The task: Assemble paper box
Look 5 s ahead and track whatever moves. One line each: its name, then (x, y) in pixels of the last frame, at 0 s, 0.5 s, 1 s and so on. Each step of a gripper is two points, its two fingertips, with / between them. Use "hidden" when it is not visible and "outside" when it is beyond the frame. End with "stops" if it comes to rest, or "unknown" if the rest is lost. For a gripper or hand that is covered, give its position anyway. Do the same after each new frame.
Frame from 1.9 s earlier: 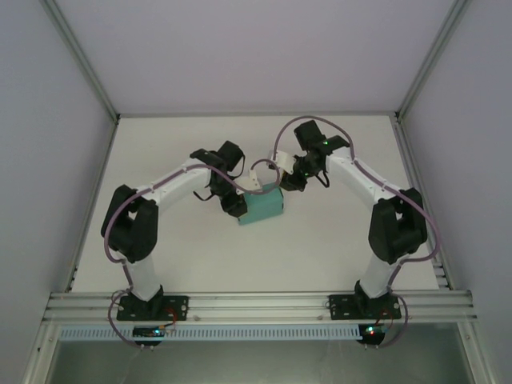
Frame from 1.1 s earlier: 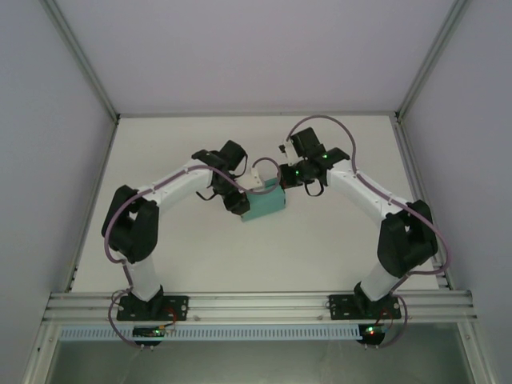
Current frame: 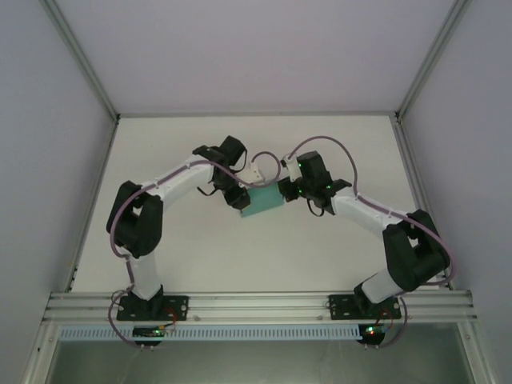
robot's left gripper: (243, 195)/(247, 202) (246, 192)/(249, 200) (246, 190)/(249, 198) (238, 176)/(252, 198) (229, 183)/(235, 189) (230, 181)/(234, 184) (235, 184)/(235, 184) (233, 186)/(233, 186) stops

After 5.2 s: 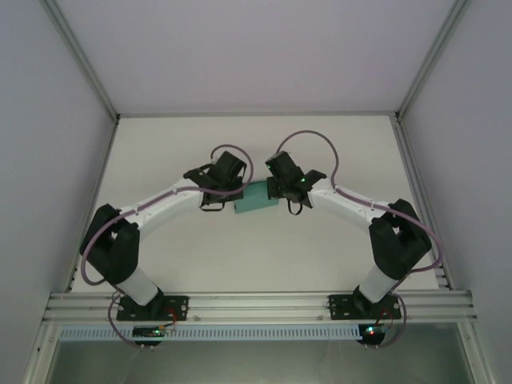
teal paper box: (255, 197) (265, 194) (267, 193) (268, 192) (270, 194) (272, 196) (269, 194) (268, 194) (264, 194) stops
robot's left gripper: (234, 191)/(234, 191) (243, 187)/(243, 187) (245, 186)/(245, 186) (246, 184)/(246, 184) (232, 184)/(251, 188) (238, 190)/(264, 199) (234, 187)/(251, 186) (246, 192)/(247, 192) (243, 188)/(247, 187) (227, 171)/(249, 169) (173, 182)/(199, 176)
robot's right gripper: (276, 185)/(276, 185) (272, 183)/(286, 182) (291, 175)/(306, 176) (285, 172)/(295, 174) (286, 176)/(292, 177) (287, 177)/(292, 178) (287, 178)/(291, 179) (288, 182)/(290, 182) (288, 181)/(289, 181) (273, 168)/(291, 165) (254, 200)/(258, 172)

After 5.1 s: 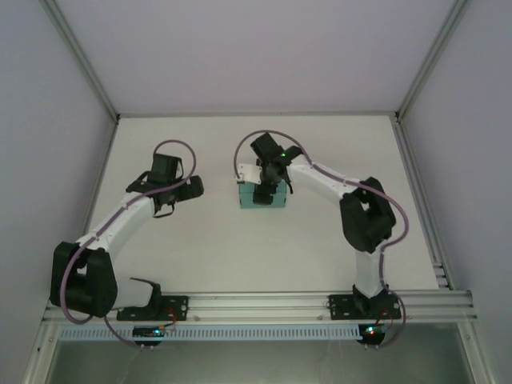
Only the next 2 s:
robot's left gripper: (168, 190)/(196, 183) (165, 194)/(193, 187) (160, 193)/(188, 185) (135, 185)/(163, 177) (137, 191)/(164, 185)
robot's right gripper: (255, 197)/(257, 172) (265, 187)/(265, 172) (266, 215)/(269, 187) (328, 189)/(356, 184) (334, 182)/(361, 182)

